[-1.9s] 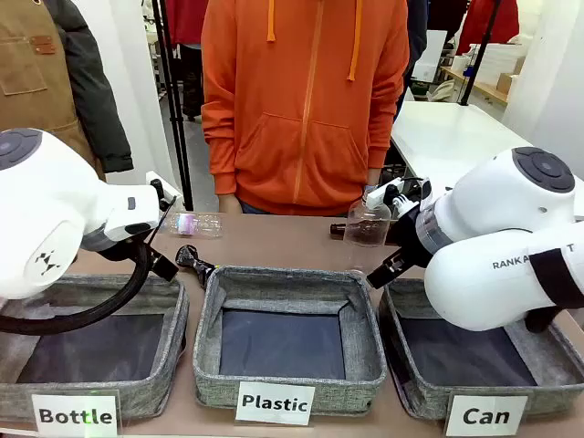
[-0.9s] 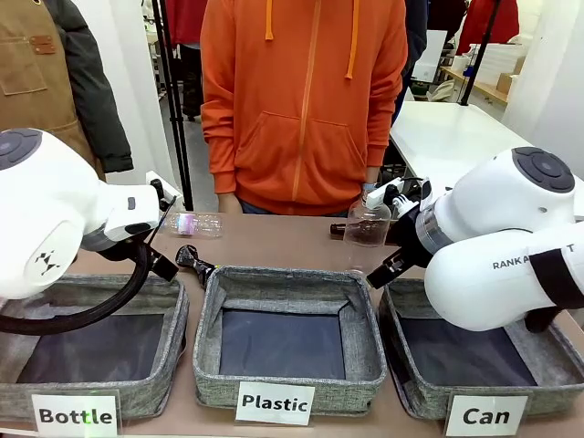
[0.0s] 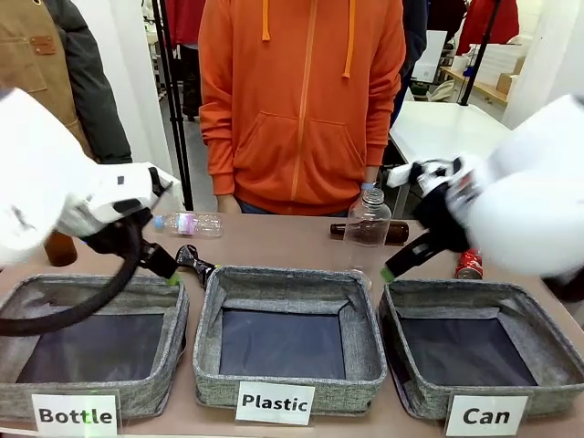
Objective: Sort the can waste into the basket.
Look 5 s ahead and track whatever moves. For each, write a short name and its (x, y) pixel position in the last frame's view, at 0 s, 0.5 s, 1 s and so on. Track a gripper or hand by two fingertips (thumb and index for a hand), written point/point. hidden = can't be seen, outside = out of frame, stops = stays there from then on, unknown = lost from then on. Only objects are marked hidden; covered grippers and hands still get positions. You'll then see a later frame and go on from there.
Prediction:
small plastic bottle with blue cap: (189, 224) (189, 224) (189, 224) (189, 224) (189, 224) (208, 224) (239, 224) (265, 244) (281, 293) (297, 342) (309, 336)
hand on the left: (238, 217)/(231, 230) (235, 217)/(228, 230) (232, 216)/(224, 229) (249, 198)/(245, 213) (218, 214)/(209, 228) (216, 220)/(210, 238) (241, 214)/(245, 239) (256, 207)/(262, 232) (254, 196)/(254, 213) (253, 186)/(246, 194) (206, 217)/(200, 230)
hand on the right: (354, 215)/(360, 228) (353, 215)/(358, 228) (352, 216)/(357, 229) (351, 216)/(356, 229) (352, 216)/(357, 228) (353, 216)/(358, 228) (354, 216)/(359, 229) (350, 216)/(355, 229) (339, 217)/(344, 230) (328, 217)/(333, 230) (321, 216)/(327, 229)
robot's left gripper: (173, 281)/(140, 264) (39, 245)/(26, 253) outside outside outside outside (95, 189)/(69, 208) (131, 201)/(100, 213) outside (5, 179)/(2, 206) (133, 211)/(103, 221)
robot's right gripper: (415, 259)/(383, 275) (525, 239)/(533, 215) outside outside stops

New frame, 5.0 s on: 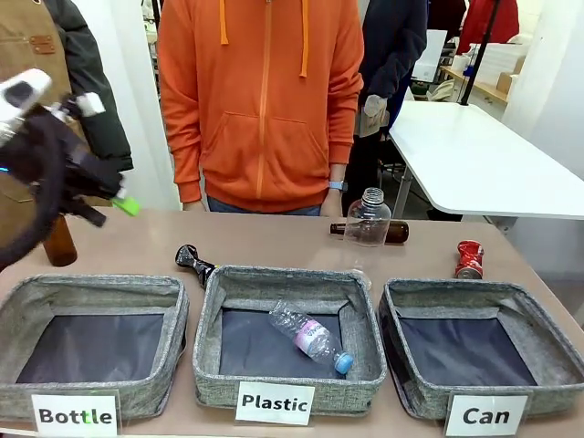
brown glass bottle: (53, 227) (53, 227) (53, 227) (53, 227) (91, 217) (138, 204) (185, 191) (174, 230) (148, 281) (122, 332) (119, 343)
hand on the left: (206, 217)/(200, 230) (211, 219)/(204, 232) (218, 217)/(211, 230) outside outside outside (206, 175)/(216, 193) (192, 210)/(195, 230) (175, 252)/(169, 276) (158, 295)/(142, 321) (173, 275)/(158, 297)
hand on the right: (321, 216)/(327, 229) (321, 219)/(327, 231) (324, 219)/(330, 232) (331, 221)/(337, 233) (333, 222)/(340, 234) (335, 222)/(341, 234) (336, 222)/(343, 234) (336, 220)/(342, 232) (335, 218)/(341, 230) (334, 216)/(341, 228) (327, 217)/(333, 229)
robot's left gripper: (133, 211)/(103, 221) (183, 227)/(147, 238) (183, 224)/(145, 237) (211, 229)/(168, 246) (168, 242)/(119, 261) (11, 246)/outside outside outside outside outside outside

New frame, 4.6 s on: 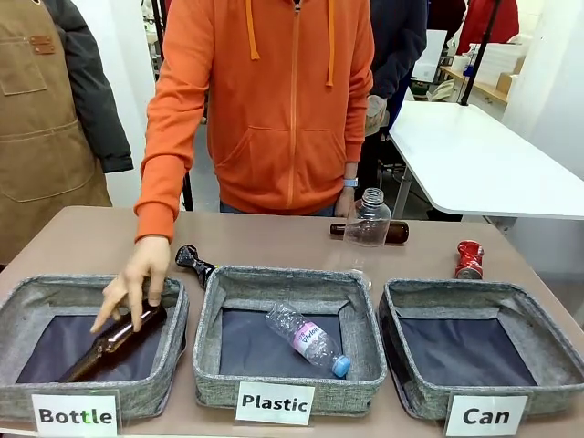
crushed black can: (199, 266) (199, 266) (199, 266) (199, 266) (199, 266) (199, 266) (199, 266) (199, 266) (200, 265) (202, 261) (174, 201)
hand on the left: (154, 304)/(137, 330) (177, 268)/(164, 288) (201, 232)/(190, 246) (214, 210)/(206, 221) outside outside outside outside (237, 219)/(230, 230) outside outside
hand on the right: (334, 215)/(340, 227) (326, 217)/(332, 230) (317, 220)/(323, 232) (313, 221)/(319, 234) (316, 221)/(321, 234) (318, 221)/(323, 234) (321, 219)/(327, 231) (331, 219)/(336, 232) (346, 208)/(355, 218) (363, 189)/(375, 197) (351, 222)/(379, 248)
robot's left gripper: outside outside (25, 188)/outside (125, 209)/(77, 236) (189, 231)/(144, 251) (215, 247)/(177, 265) (216, 255)/(181, 274) (209, 272)/(194, 281) (202, 274)/(196, 277) (201, 270)/(198, 271) (183, 208)/(181, 209)

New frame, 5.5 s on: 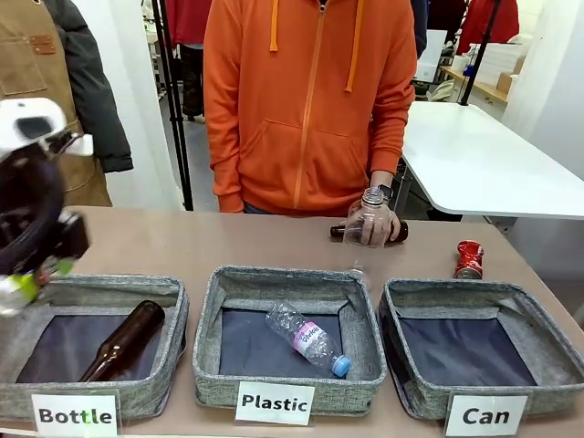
brown glass bottle: (371, 232) (359, 212) (336, 183) (305, 166) (229, 201) (75, 292) (83, 313) (91, 334) stops
crushed black can: (29, 278) (25, 284) (52, 276) (167, 239) (114, 196) hidden hidden hidden hidden (150, 212) (356, 225)
hand on the left: outside outside (254, 212)/(248, 227) (304, 158)/(300, 194) (250, 185)/(228, 206) (119, 266)/(69, 271) (149, 237)/(116, 245) (179, 208)/(163, 220) (231, 188)/(224, 194) outside outside
hand on the right: (348, 224)/(367, 244) (344, 202)/(357, 223) (346, 193)/(325, 200) (318, 172)/(290, 177) (312, 197)/(319, 206) (346, 217)/(351, 228) (337, 218)/(343, 229) (328, 219)/(334, 231) (315, 219)/(321, 231) stops
robot's left gripper: (73, 270)/(71, 270) (52, 281)/(50, 280) (79, 275)/(77, 274) (186, 243)/(185, 242) (172, 206)/(171, 204) outside outside outside outside (167, 226)/(166, 224) (372, 228)/(372, 226)

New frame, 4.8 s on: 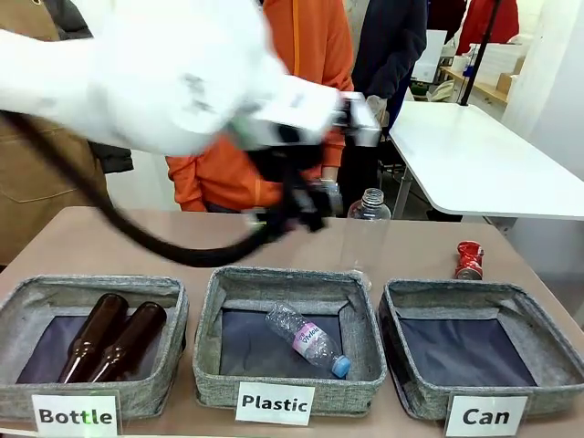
small plastic bottle with blue cap: (307, 339) (307, 339) (307, 339) (307, 339) (307, 339) (307, 339) (307, 339) (307, 339) (307, 339) (312, 331) (313, 326)
large clear plastic bottle: (364, 240) (364, 240) (364, 240) (364, 240) (361, 237) (348, 229) (316, 203) (306, 201) (305, 240) (297, 316) (292, 354)
crushed black can: (292, 210) (451, 248) (517, 289) (511, 277) (501, 331) (488, 373) (475, 372) stops
hand on the right: (316, 217)/(321, 230) (317, 218)/(322, 231) (321, 219)/(327, 231) (326, 201)/(330, 214) (331, 211)/(346, 224) (334, 213)/(347, 231) (329, 197)/(309, 216) (330, 201)/(302, 220) (332, 235)/(307, 265) (330, 262)/(313, 295) (320, 249)/(308, 266)
robot's left gripper: (293, 227)/(292, 226) (460, 256)/(460, 253) (548, 298)/(547, 295) (548, 304)/(536, 272) (556, 304)/(538, 260) (556, 299)/(535, 250) (531, 256)/(499, 211) (376, 193)/(339, 160) (103, 201)/(64, 205) outside outside
robot's right gripper: outside outside outside outside outside outside outside outside (559, 275)/outside (520, 258)/(537, 209) (521, 259)/(540, 210)

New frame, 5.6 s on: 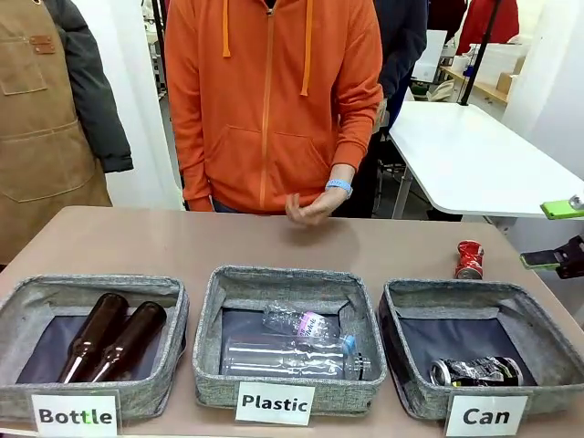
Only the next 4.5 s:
hand on the right: (302, 213)/(290, 199) (323, 219)/(328, 231) (313, 219)/(318, 231) (317, 223)/(322, 234) (319, 222)/(324, 233) (319, 218)/(325, 230) (330, 220)/(335, 232) (352, 224)/(358, 235) (370, 229)/(376, 240) (359, 229)/(364, 240)
robot's right gripper: (521, 259)/(540, 210) (521, 254)/(518, 219) (534, 224)/(493, 216) (538, 231)/(496, 222) (542, 248)/(497, 240) (506, 249)/(465, 236) (493, 258)/(455, 246) (492, 272)/(453, 259) (478, 273)/(462, 268) (467, 271)/(466, 270)

